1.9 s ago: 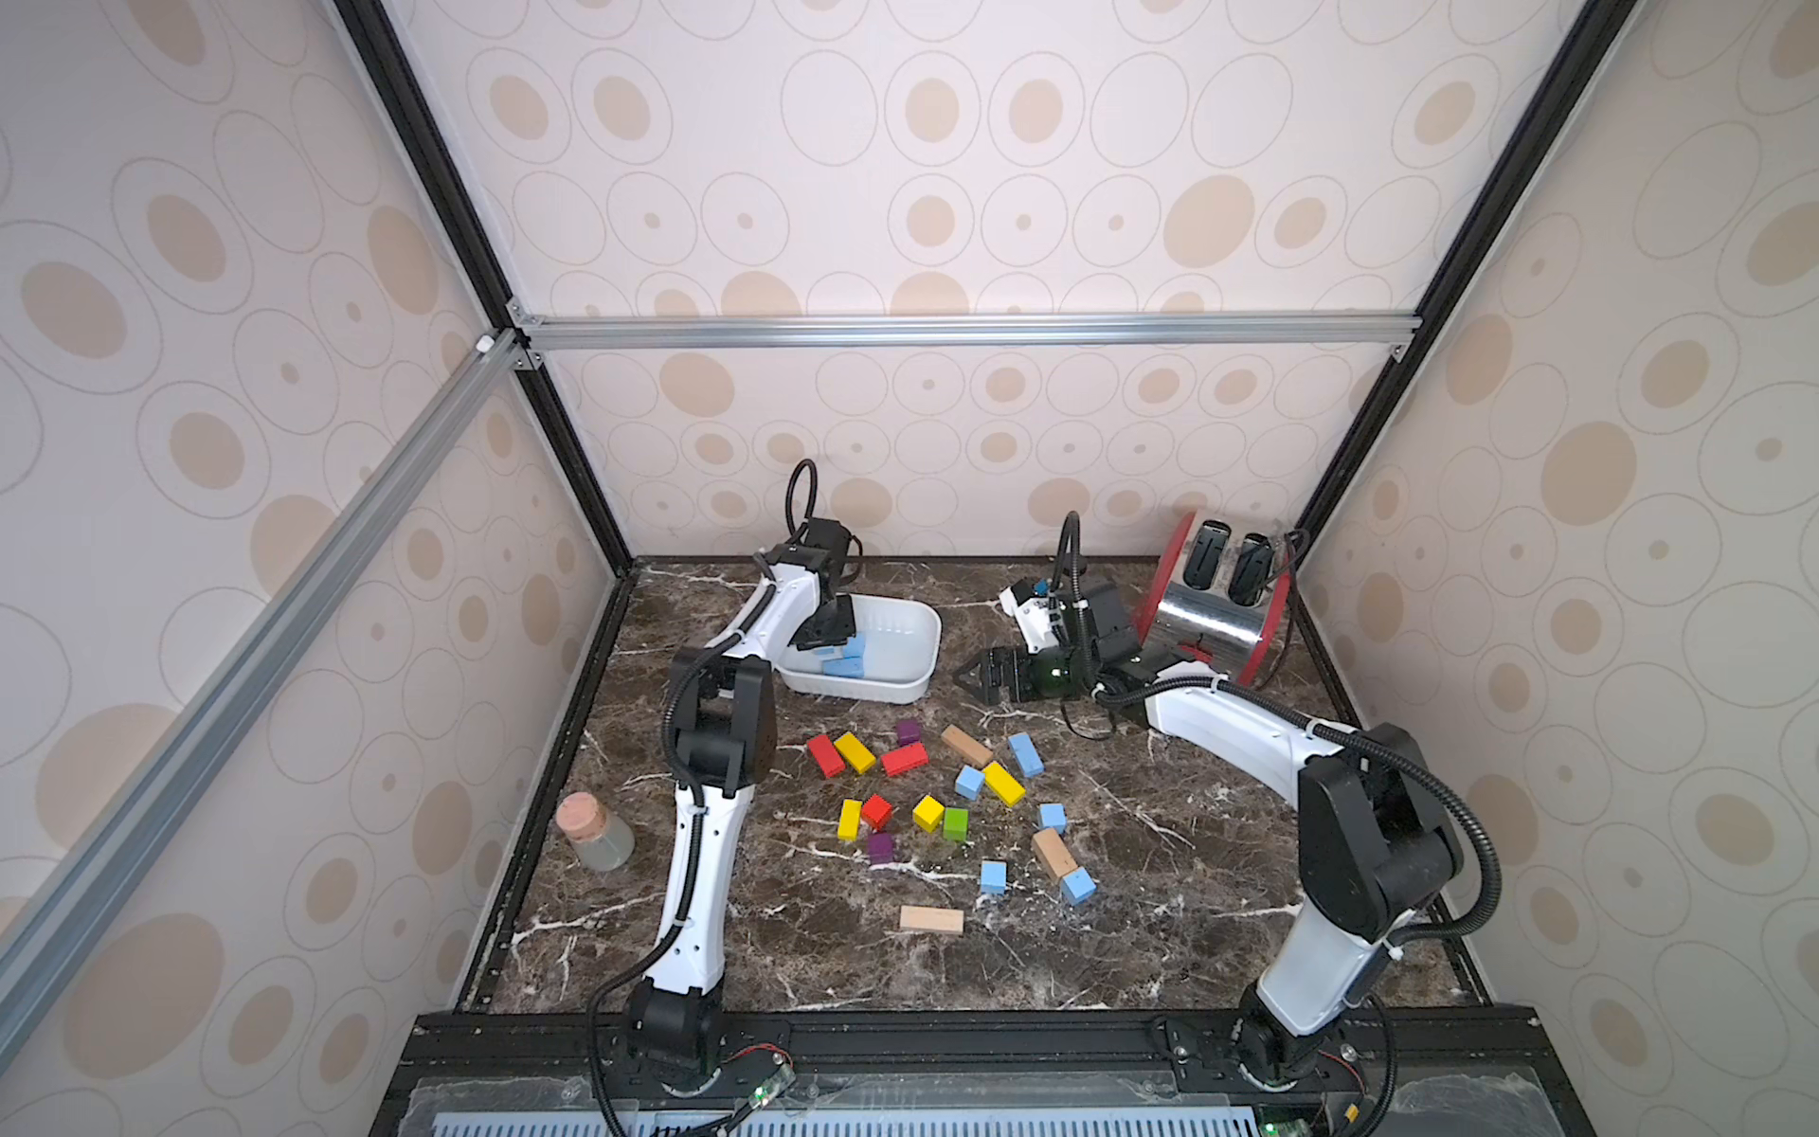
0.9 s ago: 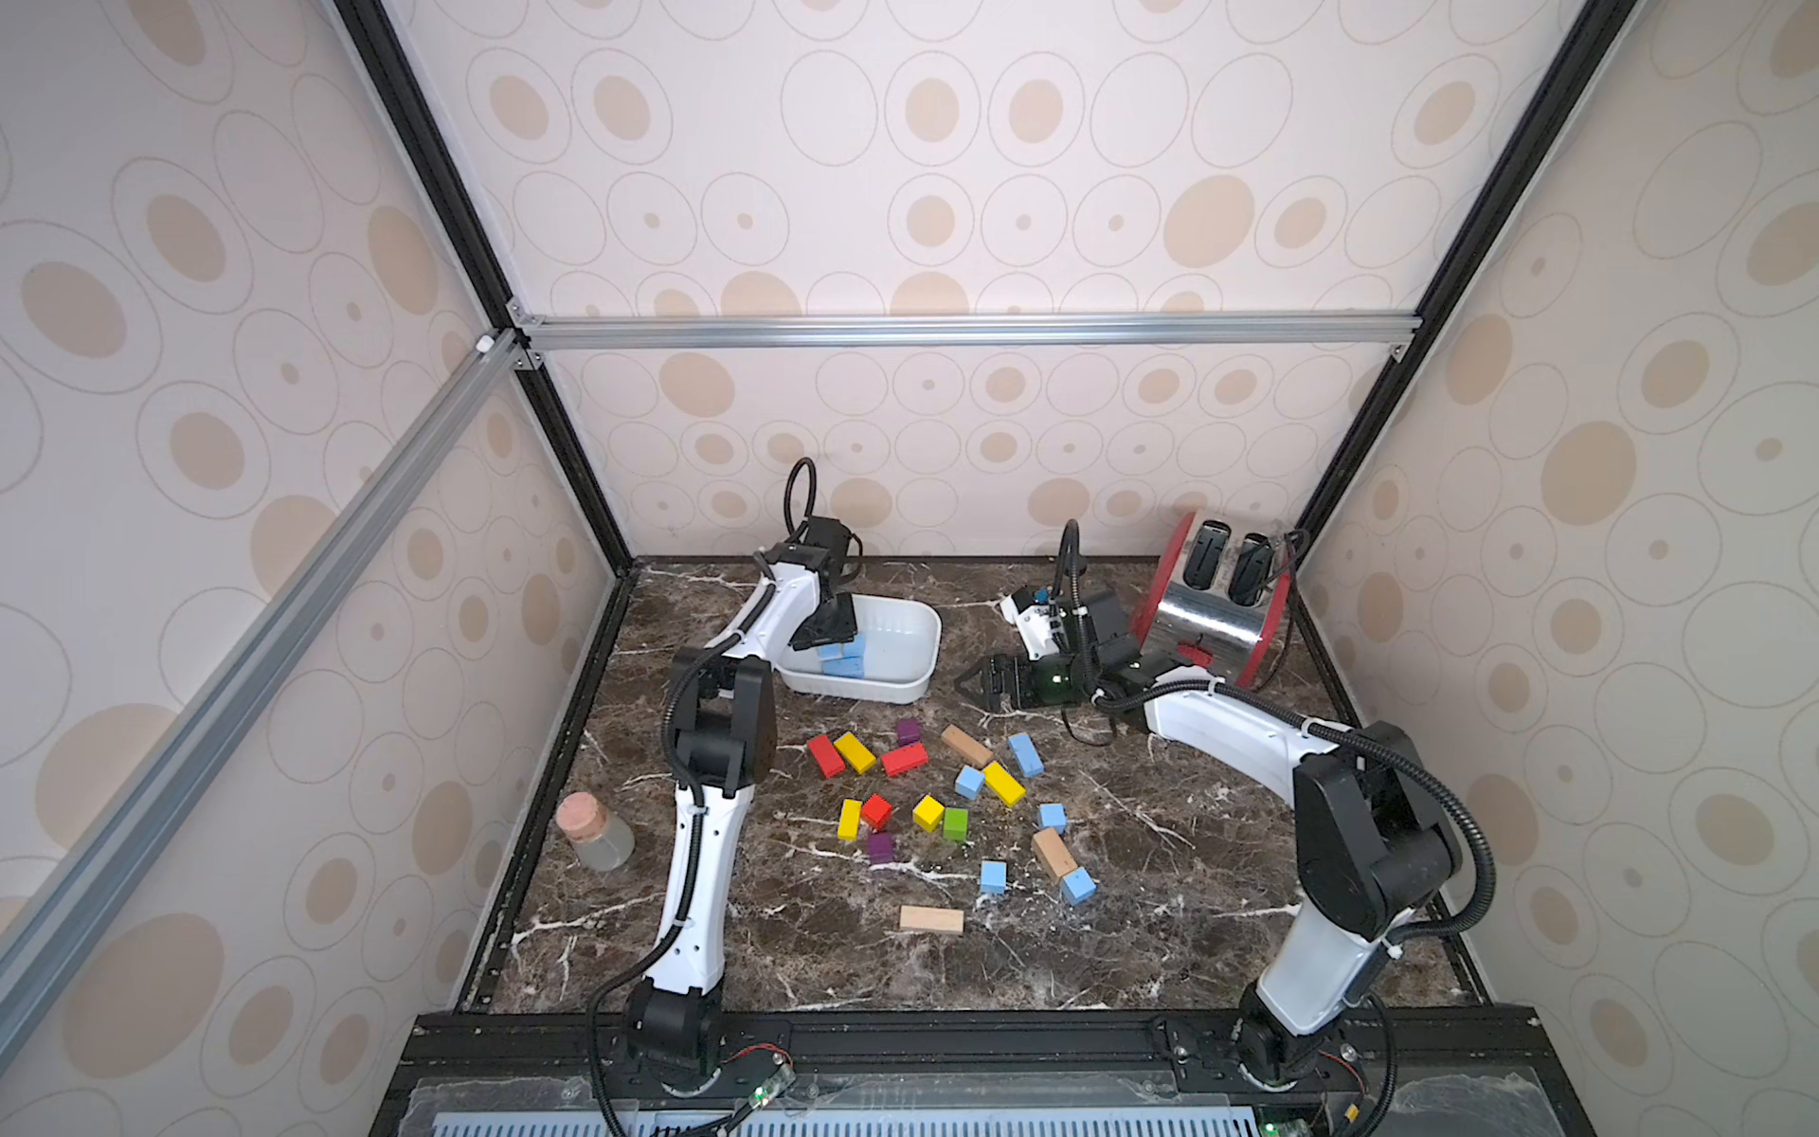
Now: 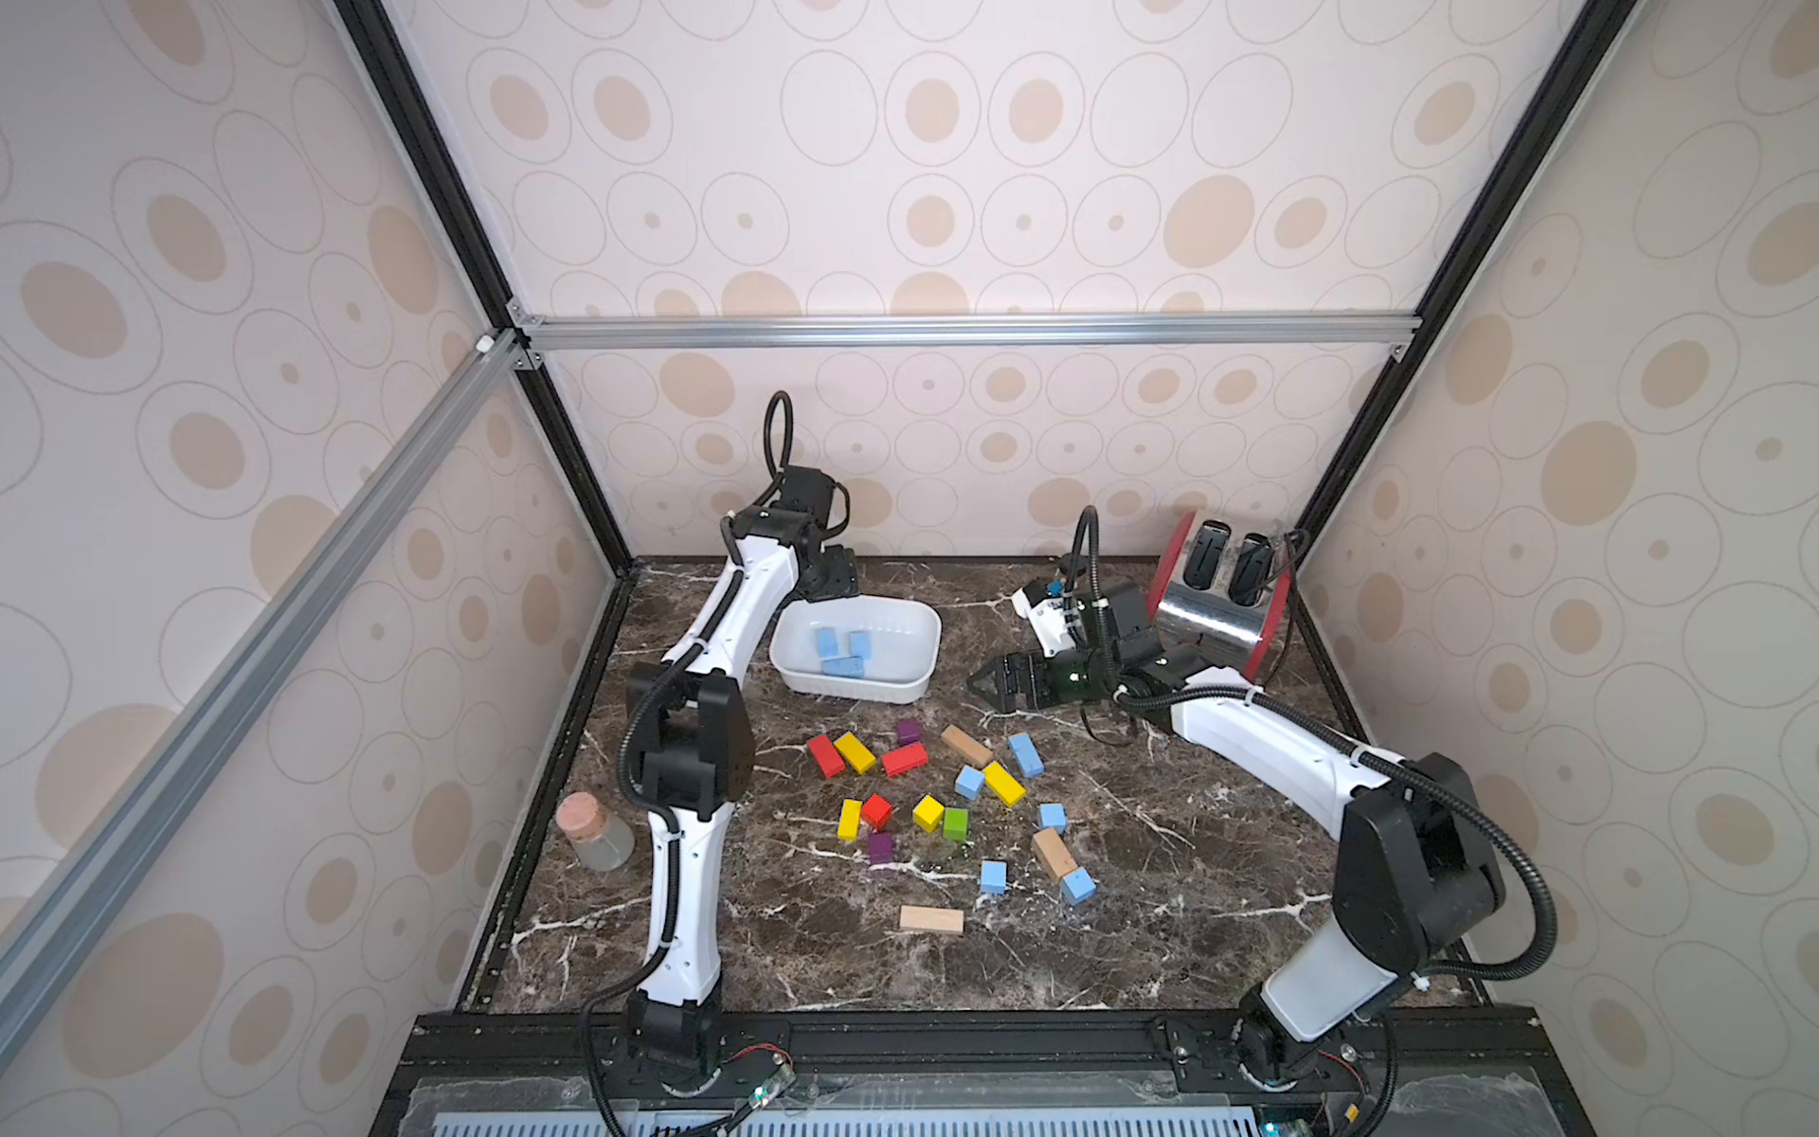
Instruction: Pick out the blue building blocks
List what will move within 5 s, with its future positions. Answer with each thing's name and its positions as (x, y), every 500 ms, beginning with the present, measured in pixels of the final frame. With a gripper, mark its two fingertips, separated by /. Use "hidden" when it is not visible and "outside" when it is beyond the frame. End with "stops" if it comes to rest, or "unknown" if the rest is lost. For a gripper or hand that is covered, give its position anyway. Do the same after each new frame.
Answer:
robot's left gripper: (792, 597)/(842, 586) (773, 594)/(841, 584) (779, 625)/(852, 630) (792, 674)/(861, 689) (818, 704)/(880, 723) (846, 734)/(904, 759) (862, 752)/(918, 786) (864, 757)/(918, 793) (870, 760)/(921, 805) stops
robot's right gripper: (970, 683)/(1017, 674) (1001, 694)/(1053, 678) (1031, 753)/(1090, 729) (1059, 812)/(1123, 785) (1077, 856)/(1145, 833) (1070, 883)/(1137, 863) (1063, 887)/(1127, 869) (1059, 893)/(1116, 878) (1060, 893)/(1105, 881) (1062, 892)/(1093, 883) (1066, 891)/(1086, 885)

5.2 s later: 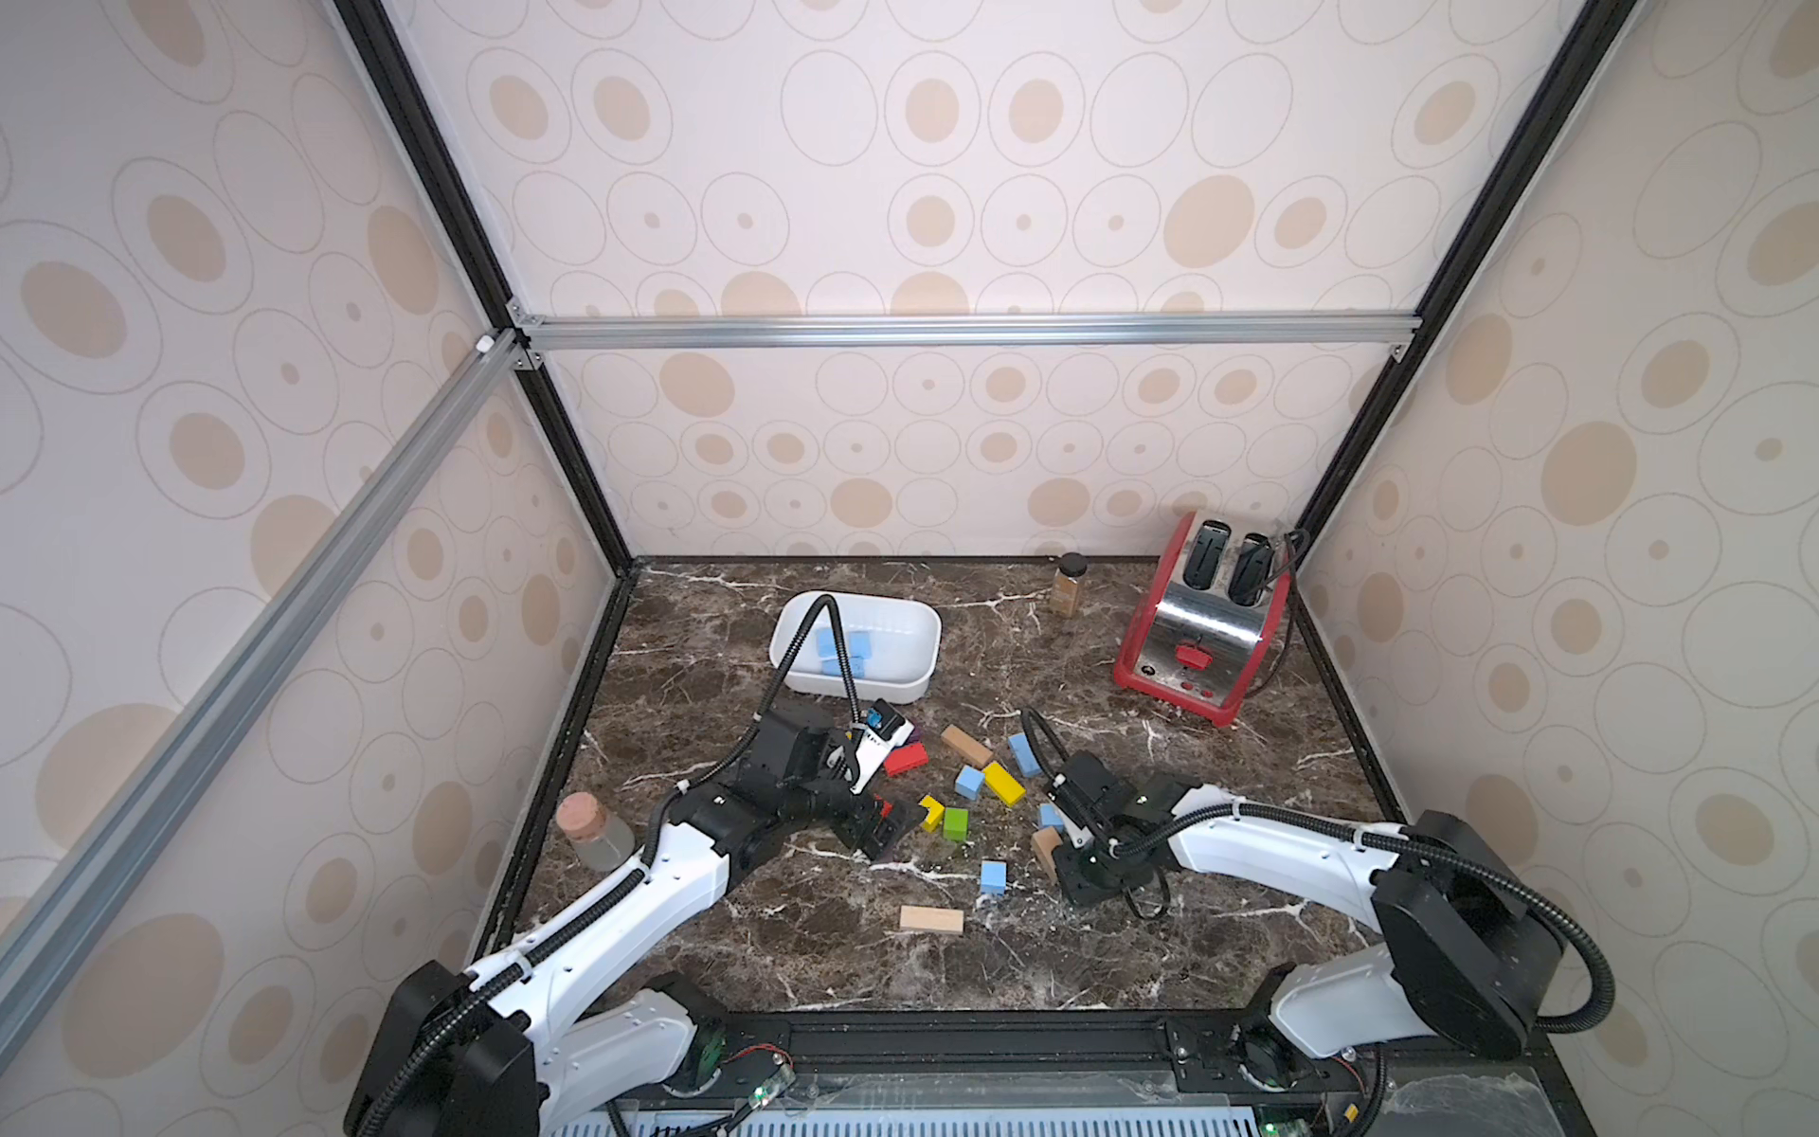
light blue cube: hidden hidden (1034, 787) (1003, 748) hidden hidden hidden hidden hidden hidden hidden
robot's left gripper: (876, 764)/(925, 812) (878, 742)/(928, 791) (871, 720)/(923, 771) (836, 686)/(895, 732) (824, 671)/(884, 711) (797, 672)/(858, 702) (798, 679)/(858, 706) stops
robot's right gripper: (1065, 890)/(1085, 884) (1058, 860)/(1076, 854) (1040, 808)/(1059, 801) (990, 738)/(1007, 729) (932, 685)/(949, 676) (889, 656)/(905, 647) (892, 641)/(907, 633) (884, 656)/(899, 649) (890, 664)/(905, 657) stops

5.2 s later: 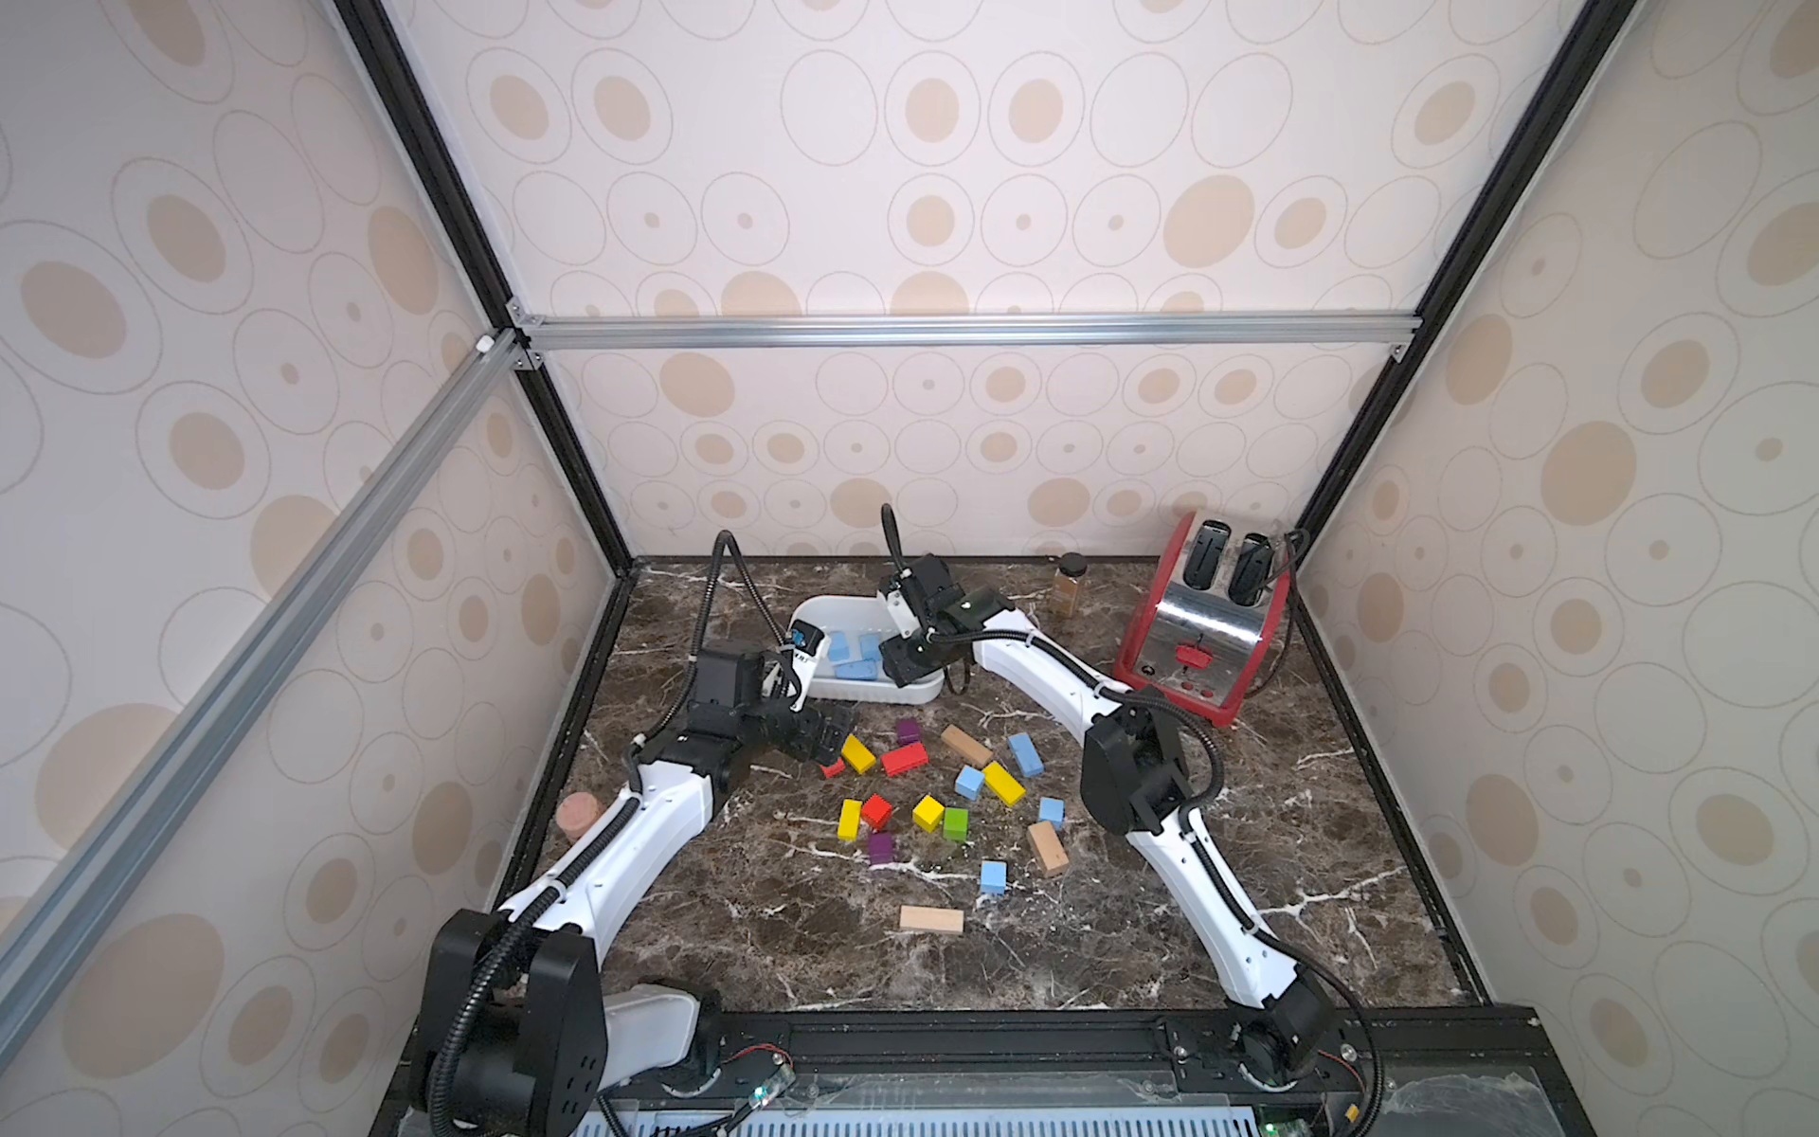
robot's left gripper: (795, 688)/(855, 714) (790, 667)/(852, 698) (798, 657)/(859, 696) (840, 653)/(894, 705) (855, 679)/(906, 735) (871, 707)/(919, 763) (881, 726)/(926, 780) stops
robot's right gripper: (886, 670)/(914, 656) (882, 629)/(934, 607) (930, 624)/(993, 601) (1003, 687)/(1073, 668) (1053, 754)/(1127, 744) (1055, 803)/(1126, 804) (1040, 819)/(1101, 825) (1035, 818)/(1089, 826) (1041, 810)/(1082, 819) (1043, 811)/(1069, 817) (1046, 812)/(1066, 816)

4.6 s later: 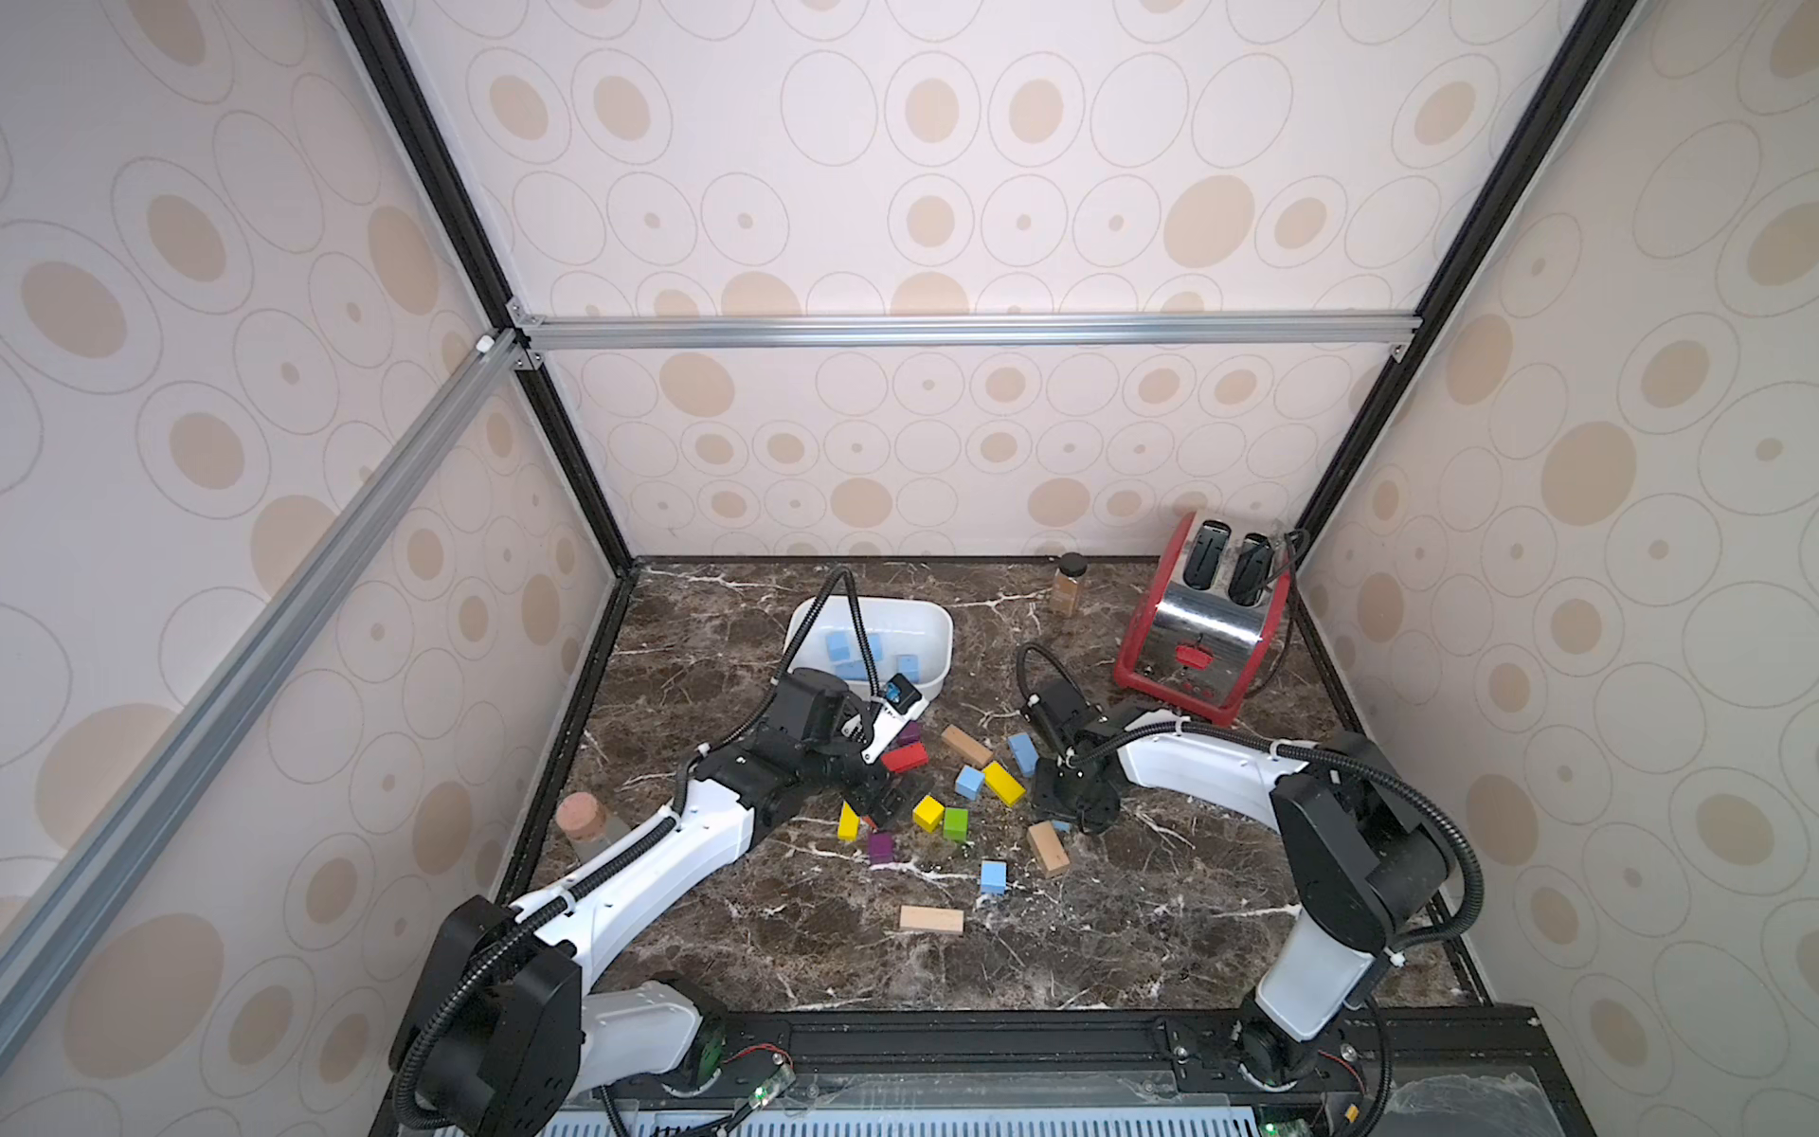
robot's left gripper: (886, 733)/(931, 784) (885, 730)/(930, 781) (882, 720)/(929, 772) (842, 688)/(896, 735) (825, 675)/(882, 720) (803, 662)/(862, 699) (805, 675)/(863, 708) stops
robot's right gripper: (1044, 811)/(1068, 816) (1046, 811)/(1066, 816) (1030, 783)/(1050, 785) (986, 685)/(1004, 682) (935, 628)/(952, 621) (915, 625)/(931, 618) (912, 637)/(928, 629) (905, 645)/(920, 637) stops

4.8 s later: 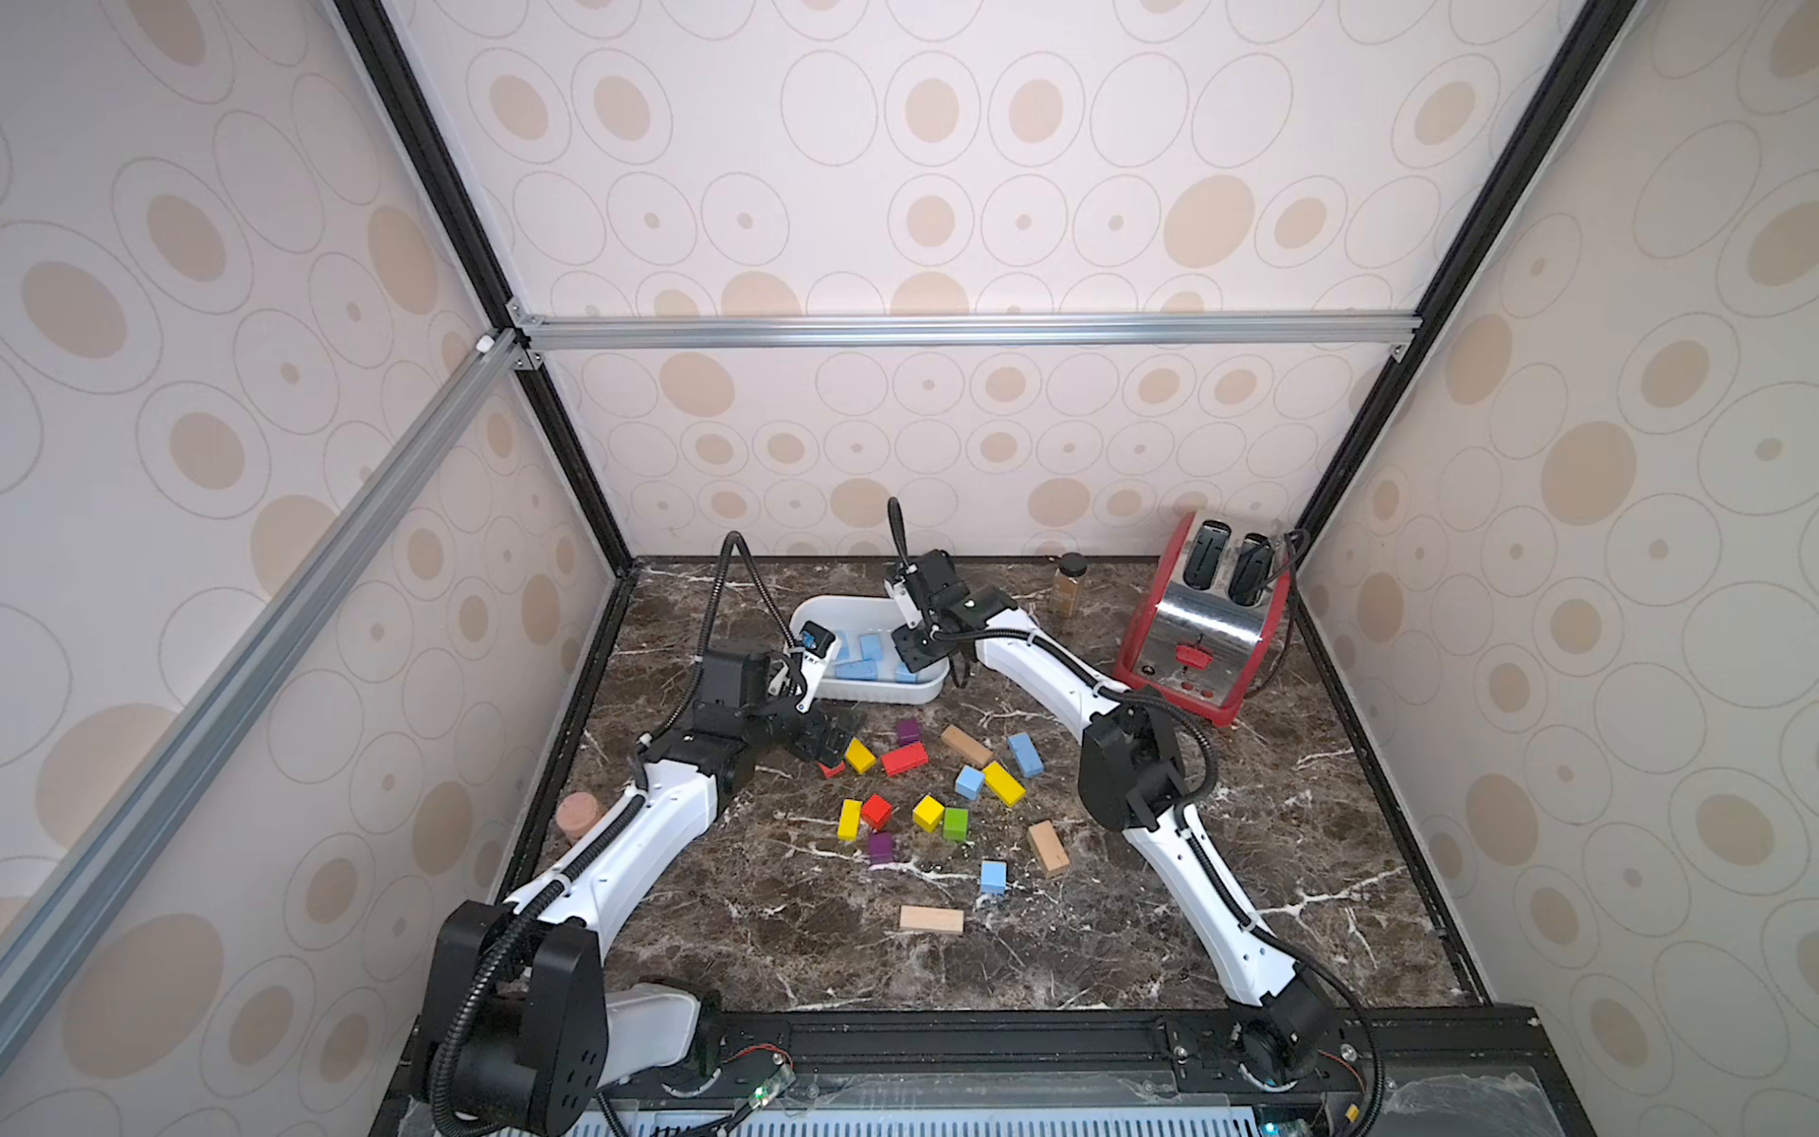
robot's left gripper: (804, 685)/(861, 715) (803, 682)/(861, 713) (795, 670)/(855, 701) (787, 647)/(850, 679) (816, 642)/(880, 682) (829, 680)/(891, 727) (835, 726)/(892, 777) (843, 745)/(897, 794) (853, 741)/(906, 788) stops
robot's right gripper: (902, 650)/(918, 642) (893, 655)/(922, 641) (884, 657)/(932, 633) (886, 616)/(940, 590) (926, 614)/(985, 584) (989, 679)/(1052, 649) (1015, 748)/(1076, 722) (1018, 768)/(1070, 750) (1011, 762)/(1055, 749) (1010, 766)/(1046, 757) (1012, 760)/(1037, 753)

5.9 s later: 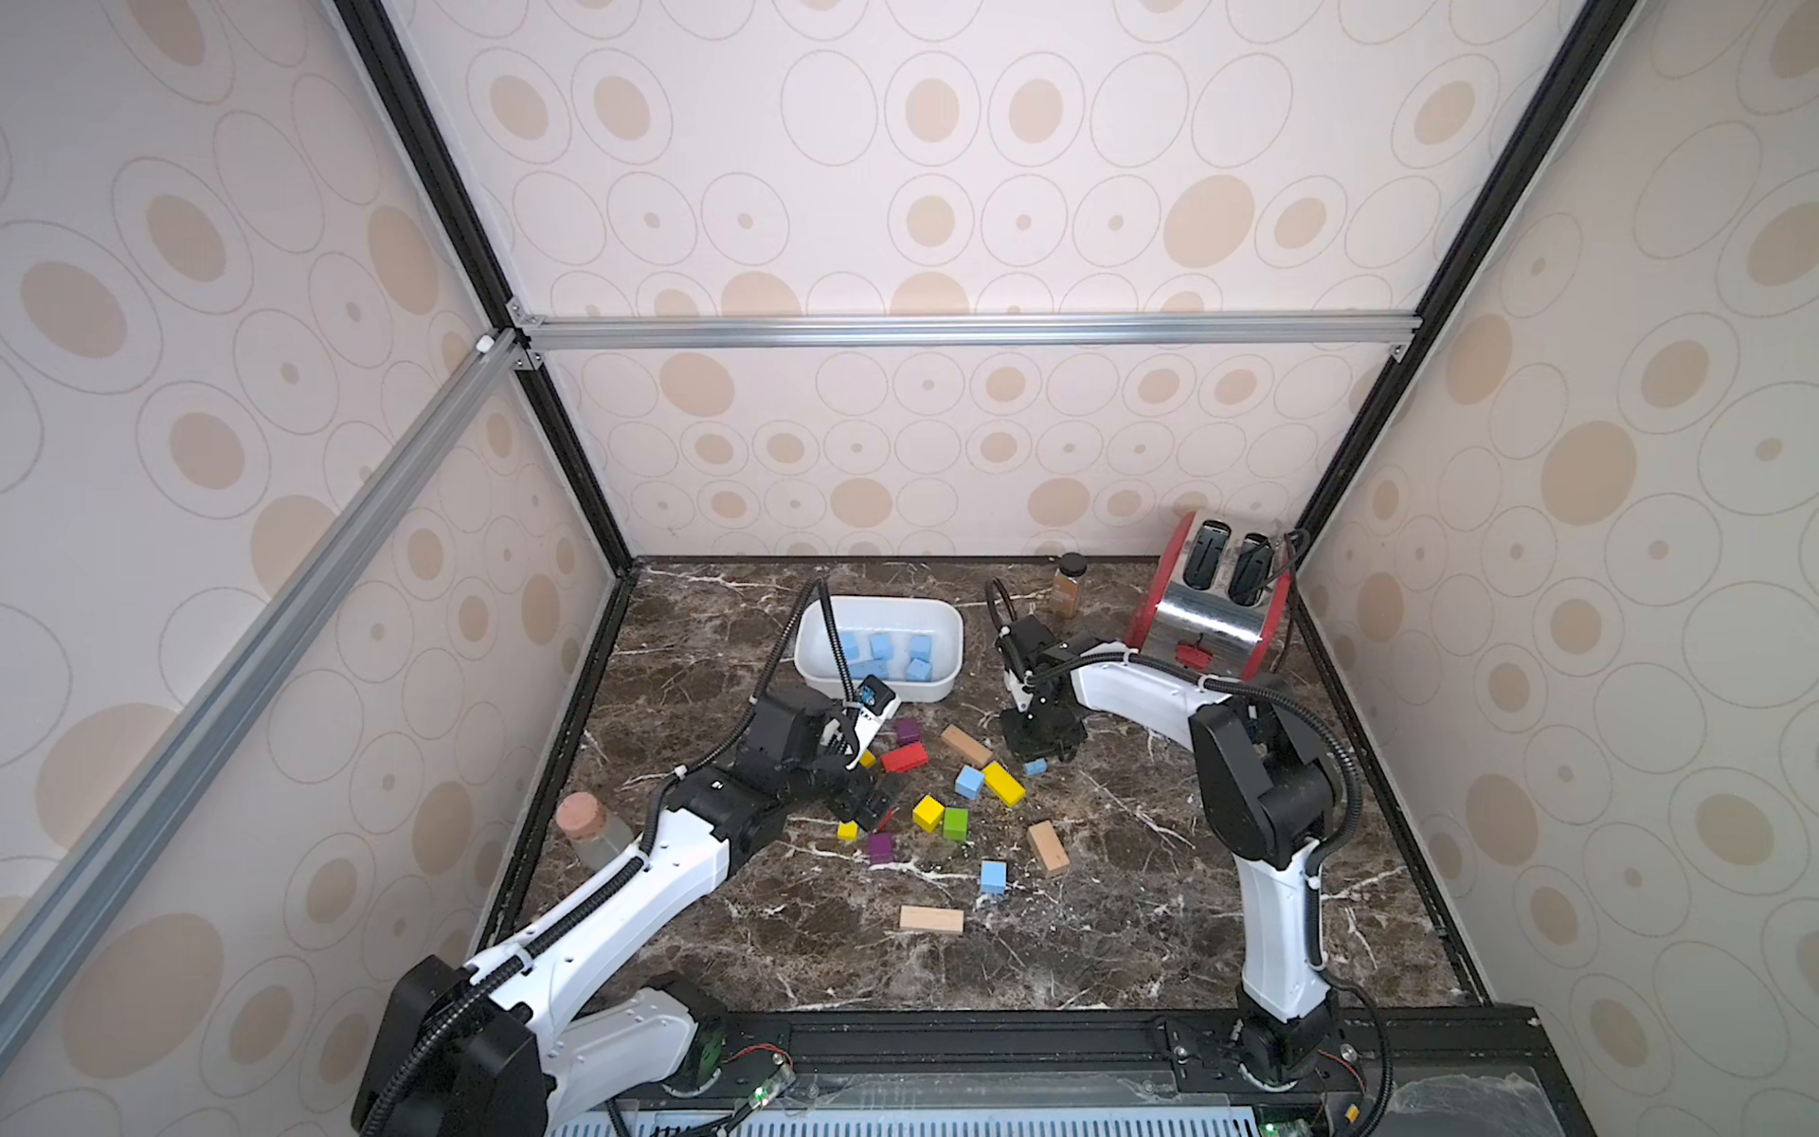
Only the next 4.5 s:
long light blue block: (1026, 753) (1024, 728) (996, 661) (950, 629) hidden hidden hidden hidden hidden hidden
robot's left gripper: (855, 733)/(909, 779) (851, 717)/(907, 763) (827, 687)/(888, 730) (806, 679)/(870, 720) (799, 672)/(862, 708) (796, 679)/(858, 712) stops
robot's right gripper: (1017, 758)/(1034, 754) (1020, 736)/(1036, 733) (992, 664)/(1009, 660) (938, 629)/(954, 623) (908, 630)/(924, 624) (910, 642)/(926, 636) (922, 659)/(938, 653) (919, 658)/(934, 653) (900, 659)/(915, 656) (883, 666)/(898, 664)

